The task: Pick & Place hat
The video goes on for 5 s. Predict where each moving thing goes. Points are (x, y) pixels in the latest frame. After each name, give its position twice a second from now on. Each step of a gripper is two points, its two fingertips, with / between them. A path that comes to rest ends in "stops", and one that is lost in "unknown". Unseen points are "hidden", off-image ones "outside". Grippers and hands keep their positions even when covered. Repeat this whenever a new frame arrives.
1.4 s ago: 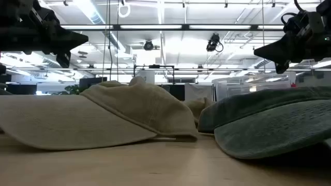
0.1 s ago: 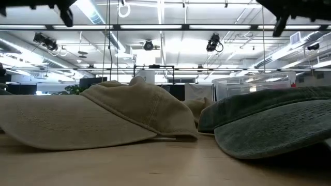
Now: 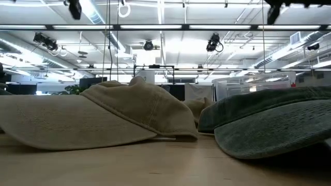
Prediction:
dark green baseball cap: hidden hidden hidden hidden hidden (134, 41) (128, 56) (131, 80) (136, 92) (136, 93) hidden
robot's left gripper: outside (120, 3)/outside (106, 67)/(107, 62) (94, 102)/(93, 100) (91, 109)/(91, 109) (122, 49)/(122, 48) (134, 41)/(135, 41) (140, 70)/(140, 70) (141, 87)/(141, 87) (143, 79)/(143, 79) (135, 90)/(137, 90)
robot's right gripper: outside outside/(225, 3) (214, 18)/(214, 27) (214, 20)/(213, 28) (214, 20)/(213, 28) (214, 20)/(214, 29) (214, 20)/(214, 28) (214, 20)/(214, 28) (214, 19)/(214, 29) (215, 21)/(215, 30) (216, 22)/(216, 31)

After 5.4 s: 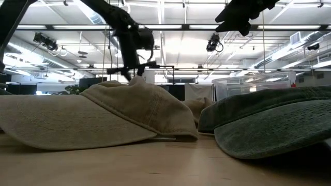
dark green baseball cap: (3, 110) (3, 110) (3, 110) (3, 111) (3, 112) (7, 110) (38, 58) (106, 42) (129, 61) (132, 81) (129, 90)
tan baseball cap: (101, 116) (101, 116) (101, 116) (101, 116) (101, 116) (104, 116) (124, 115) (128, 115) stops
robot's left gripper: (136, 88)/(141, 87) (121, 38)/(124, 36) (45, 16)/(37, 2) outside outside outside (39, 32)/(39, 31) (122, 24)/(122, 24) (136, 48)/(136, 48) (139, 71)/(139, 71) (139, 86)/(141, 86)
robot's right gripper: (216, 22)/(216, 31) (216, 23)/(216, 32) (216, 25)/(216, 34) (215, 29)/(215, 37) stops

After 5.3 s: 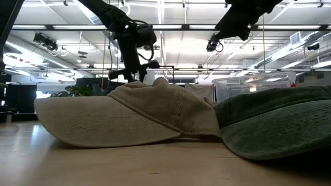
dark green baseball cap: (275, 122) (275, 122) (275, 122) (276, 124) (258, 101) (228, 62) (198, 23) (187, 19) (182, 16) (175, 24) (151, 49)
robot's left gripper: (138, 89)/(142, 88) (145, 59)/(150, 57) (153, 26)/(158, 22) (152, 16)/(157, 12) (156, 14)/(159, 9) outside outside outside (179, 5)/outside (177, 2)/(177, 2) (159, 44)/(159, 44)
robot's right gripper: (215, 30)/(216, 38) (219, 22)/(217, 33) outside/(262, 3) outside/(298, 86) (330, 120)/(311, 124) (281, 47)/(280, 48) (207, 14)/(207, 14) (197, 5)/(197, 5) (190, 3)/(190, 3) (190, 9)/(189, 10) (194, 22)/(195, 24)

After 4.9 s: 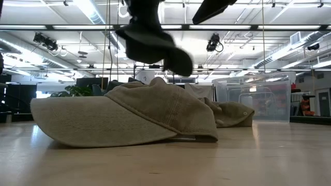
dark green baseball cap: (154, 47) (142, 60) (132, 78) (133, 88) stops
tan baseball cap: (216, 113) (216, 113) (216, 113) (216, 113) (216, 113) (216, 113) (216, 113) (215, 114) (216, 107) (230, 71) (240, 43)
robot's left gripper: (163, 38)/(163, 38) (150, 55)/(150, 55) (143, 78)/(143, 78) (142, 91)/(143, 91) (139, 76)/(144, 76) (149, 27)/(154, 24) outside stops
robot's right gripper: (194, 22)/(195, 24) (194, 22)/(195, 25) (194, 24)/(195, 27) (195, 28)/(196, 30) (196, 28)/(196, 30) (207, 38)/(205, 41) (202, 85)/(199, 83) (200, 108)/(198, 104) (199, 103)/(199, 103) (219, 60)/(219, 60) (237, 26)/(237, 26)

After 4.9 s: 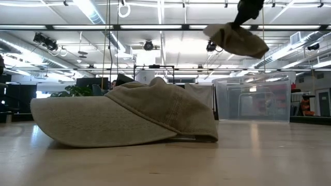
tan baseball cap: (237, 40) (254, 53) (254, 83) (252, 89) (258, 92) (262, 95) stops
robot's left gripper: outside outside outside outside outside outside (127, 26)/(129, 17) (122, 56)/(129, 46) (129, 90)/(137, 82) (128, 93)/(138, 84) (136, 99)/(136, 99)
robot's right gripper: (232, 28)/(232, 28) (248, 42)/(248, 42) (248, 68)/(248, 68) (244, 78)/(244, 78) (249, 85)/(250, 83) (248, 78)/(249, 74) (217, 30)/(218, 38) (203, 24)/(201, 37) (206, 28)/(203, 41) (206, 29)/(203, 41) (204, 26)/(200, 38)

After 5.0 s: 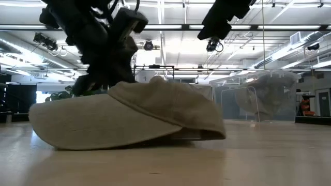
tan baseball cap: (262, 95) (262, 95) (262, 95) (262, 95) (262, 95) (262, 95) (265, 96) (271, 97) (274, 97) stops
tan baseball cap: (128, 115) (159, 88) (190, 62) (221, 48) (241, 40) (244, 51) (250, 75) (256, 85) (258, 87) (257, 88) (256, 89)
robot's left gripper: (136, 99)/(136, 99) (190, 30)/(190, 30) (198, 12)/(198, 12) (191, 30)/(196, 20) (189, 34)/(195, 22) (189, 35)/(195, 23) (189, 35)/(194, 23) (189, 35)/(194, 23) (188, 33)/(194, 21) (187, 30)/(193, 17) (187, 30)/(193, 17)
robot's right gripper: (204, 26)/(200, 38) (195, 9)/(189, 23) (201, 31)/(197, 38) (211, 48)/(210, 49) (233, 25)/(233, 25) (240, 35)/(240, 34) (238, 66)/(238, 65) (247, 82)/(244, 79) (250, 66)/(246, 61) (249, 26)/(243, 26) outside/(293, 2)

